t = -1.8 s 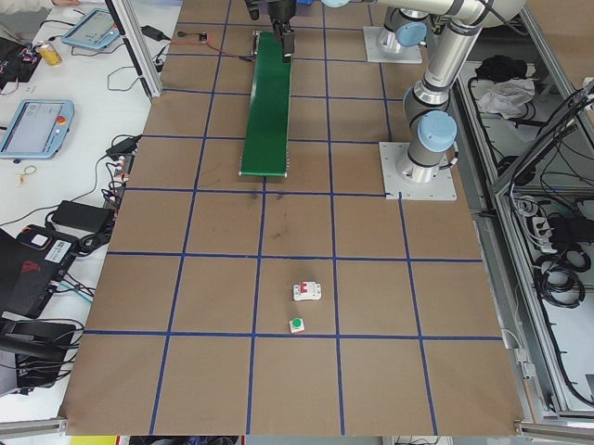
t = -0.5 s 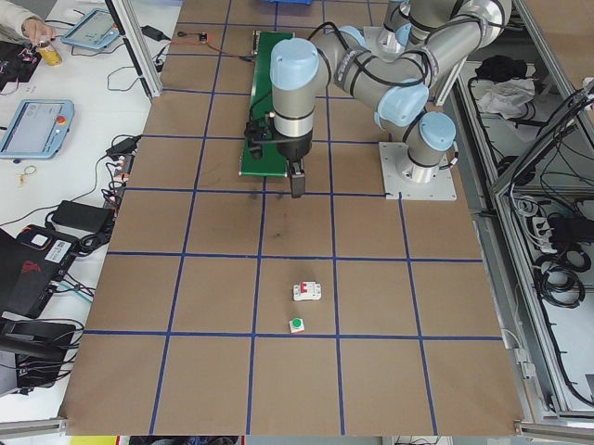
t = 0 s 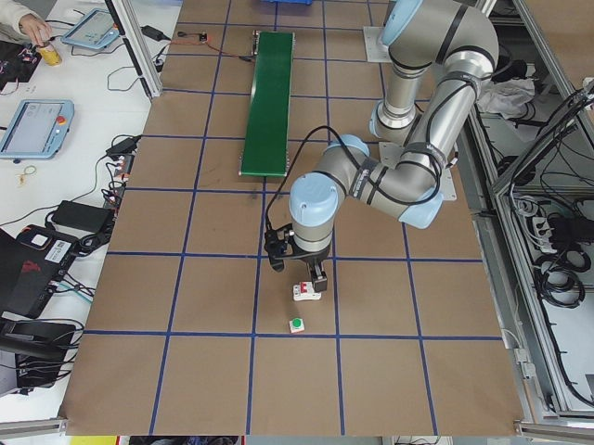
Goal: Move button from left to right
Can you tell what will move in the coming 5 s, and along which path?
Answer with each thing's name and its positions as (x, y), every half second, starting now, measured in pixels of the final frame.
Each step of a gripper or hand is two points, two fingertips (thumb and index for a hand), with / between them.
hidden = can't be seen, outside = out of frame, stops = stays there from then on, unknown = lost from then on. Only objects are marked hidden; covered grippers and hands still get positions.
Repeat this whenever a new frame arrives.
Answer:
robot gripper: (320, 291)/(313, 270) (318, 321)/(311, 298) (312, 337)/(305, 314) (306, 348)/(300, 325) (305, 350)/(298, 326) (302, 350)/(297, 325) (300, 349)/(295, 324) (300, 346)/(295, 321) (302, 346)/(296, 322) (305, 344)/(297, 322) (308, 328)/(300, 308)
human hand: (35, 44)/(43, 45) (33, 44)/(40, 45) (32, 41)/(40, 42) (31, 37)/(40, 38) (30, 36)/(39, 38) (26, 37)/(34, 39) (22, 38)/(29, 41) (24, 43)/(29, 46) outside outside outside

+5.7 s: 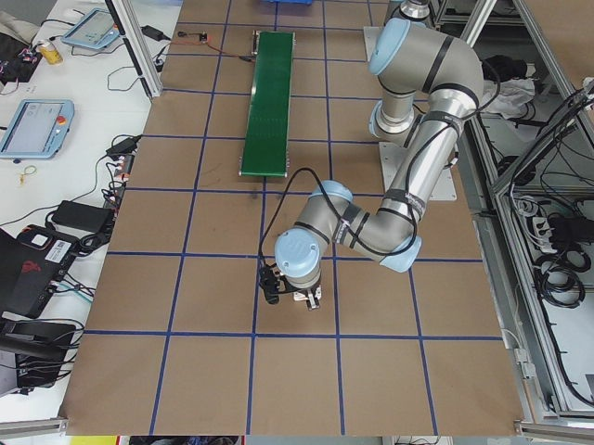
green push button with white base: hidden (270, 214) (269, 184) (269, 153) (271, 145) (271, 145) (270, 153) (271, 151) (272, 147) (273, 137) (274, 123)
robot gripper: (313, 308)/(304, 289) (288, 243)/(278, 232) (276, 181)/(264, 175) (276, 148)/(263, 145) (278, 139)/(265, 137) (278, 140)/(265, 139) (277, 147)/(265, 146) (280, 148)/(262, 147) (284, 147)/(260, 146) (282, 133)/(258, 129) (276, 112)/(255, 104)

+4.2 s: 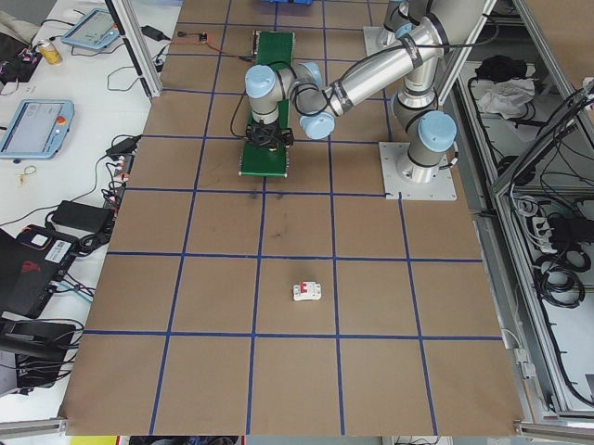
green push button with white base: (272, 146) (273, 132) (274, 119) (276, 105) (276, 95) (277, 84) (278, 74) (279, 65) (279, 56) hidden hidden
robot gripper: (286, 146)/(259, 146) (280, 125)/(257, 120) (274, 104)/(255, 95) (268, 83)/(253, 70) (271, 74)/(255, 63) (273, 65)/(257, 55) stops

